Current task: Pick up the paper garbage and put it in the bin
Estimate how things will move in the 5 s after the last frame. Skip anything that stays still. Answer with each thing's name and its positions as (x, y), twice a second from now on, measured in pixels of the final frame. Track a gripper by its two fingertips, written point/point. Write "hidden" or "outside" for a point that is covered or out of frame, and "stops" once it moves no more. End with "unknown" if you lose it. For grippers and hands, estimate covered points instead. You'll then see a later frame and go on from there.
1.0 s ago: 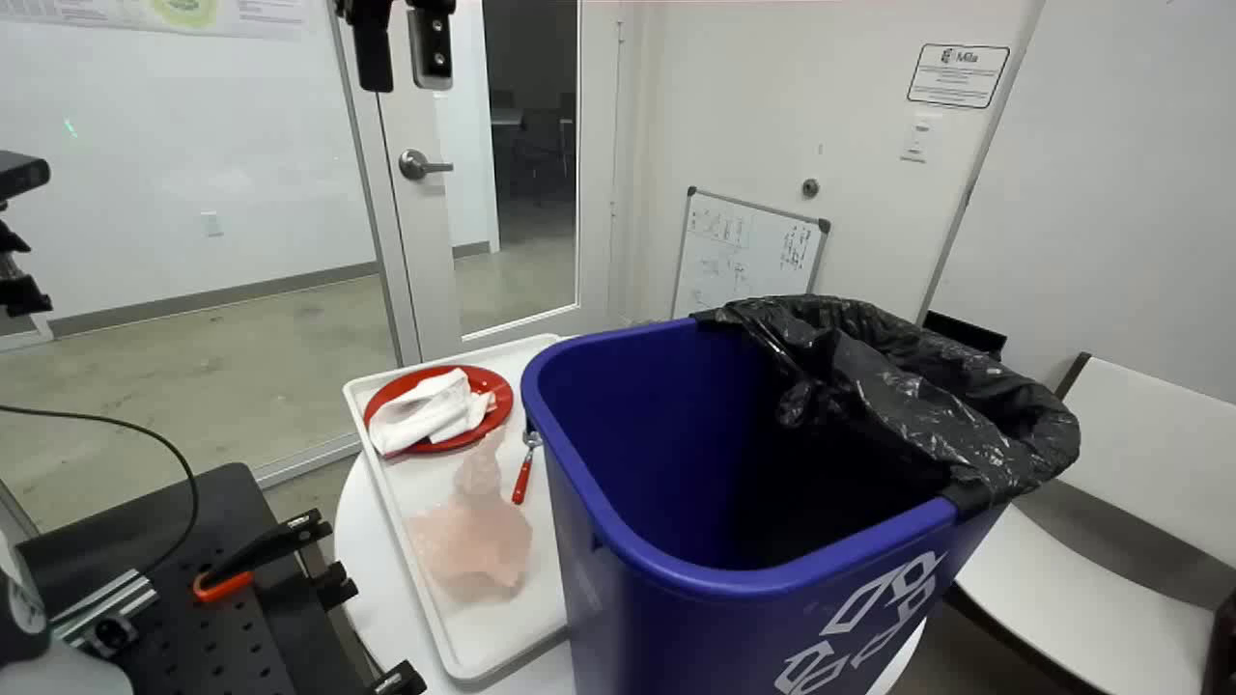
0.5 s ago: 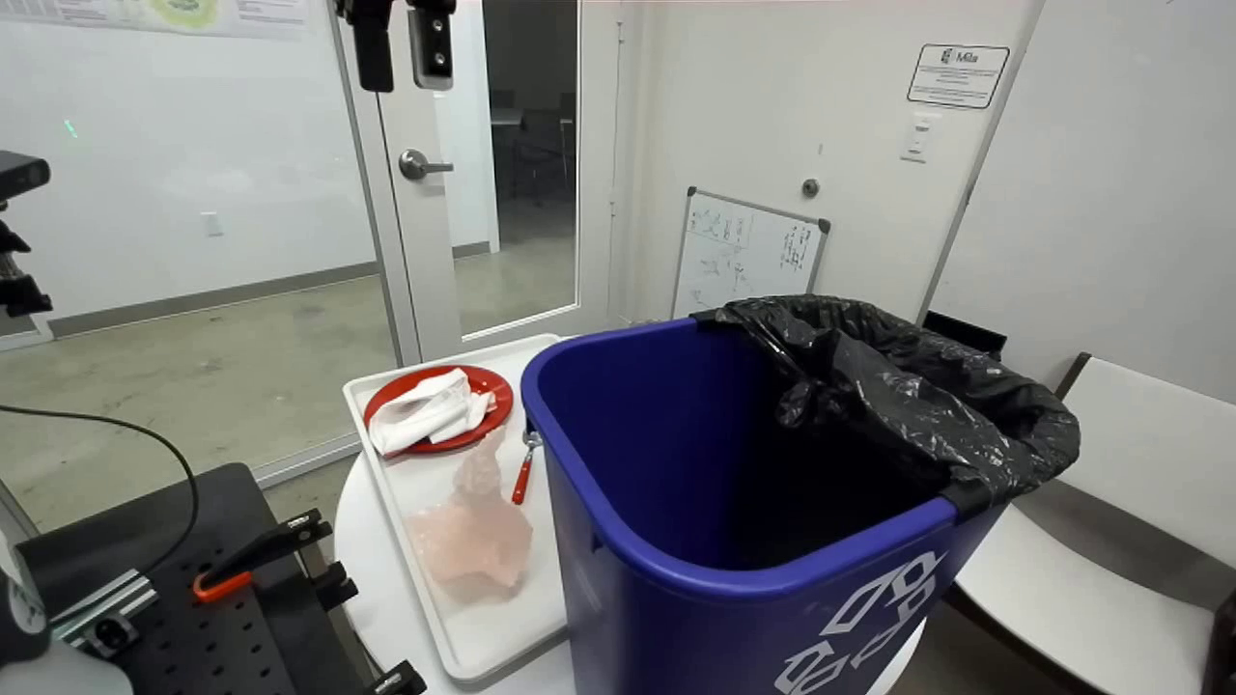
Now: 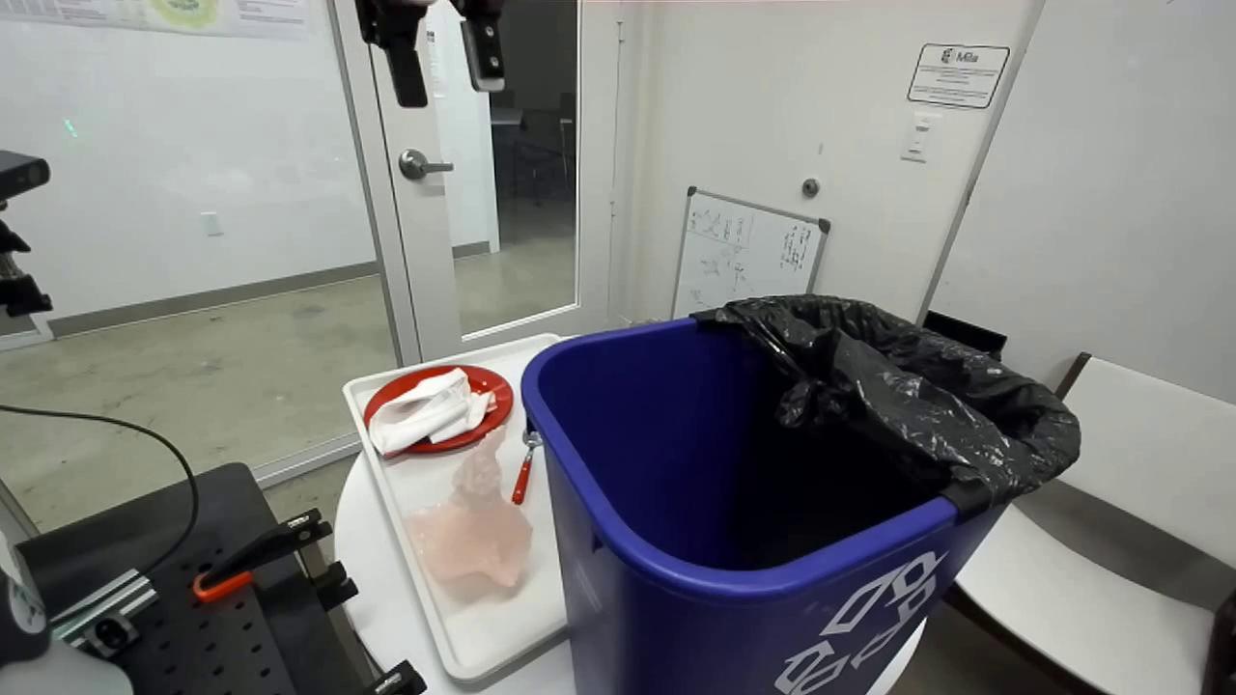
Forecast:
pink bubble wrap: (471, 525) (471, 525) (471, 525) (471, 525) (471, 525) (471, 525) (471, 525) (471, 525) (472, 525) (474, 523) (490, 487)
gripper: (486, 97)/(418, 112) (526, 209)/(443, 211) (516, 324)/(430, 318) (512, 370)/(429, 362) (510, 373)/(430, 367) (514, 413)/(441, 407) (508, 446)/(440, 436) (497, 466)/(431, 455) (485, 472)/(443, 464) (474, 470)/(469, 469) (488, 430)/(481, 429)

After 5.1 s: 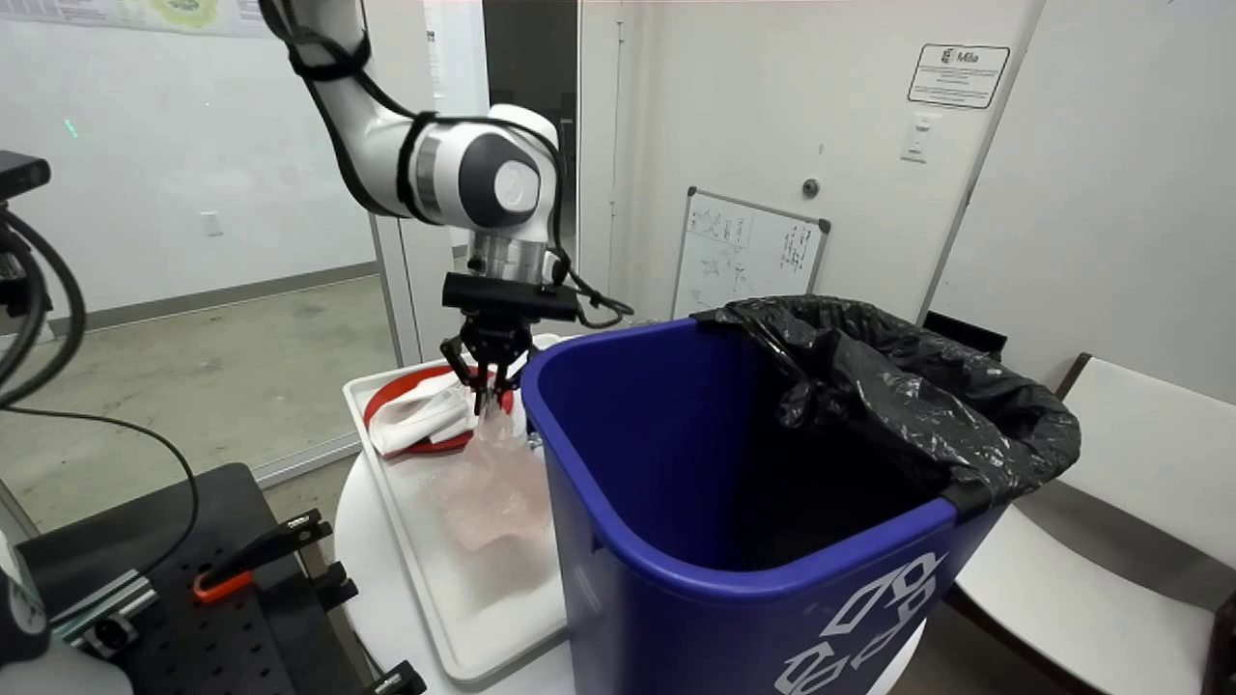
pink bubble wrap: (492, 483) (538, 390) (597, 297) (632, 222) (641, 170) (638, 177) (619, 229) (608, 294) (631, 373) (668, 448) (743, 543)
gripper: (492, 420)/(485, 419) (527, 322)/(520, 323) (572, 234)/(564, 235) (596, 143)/(588, 146) (603, 84)/(595, 87) (613, 101)/(604, 105) (599, 132)/(591, 137) (593, 235)/(586, 239) (619, 316)/(612, 317) (635, 362)/(612, 356) (648, 350)/(592, 334)

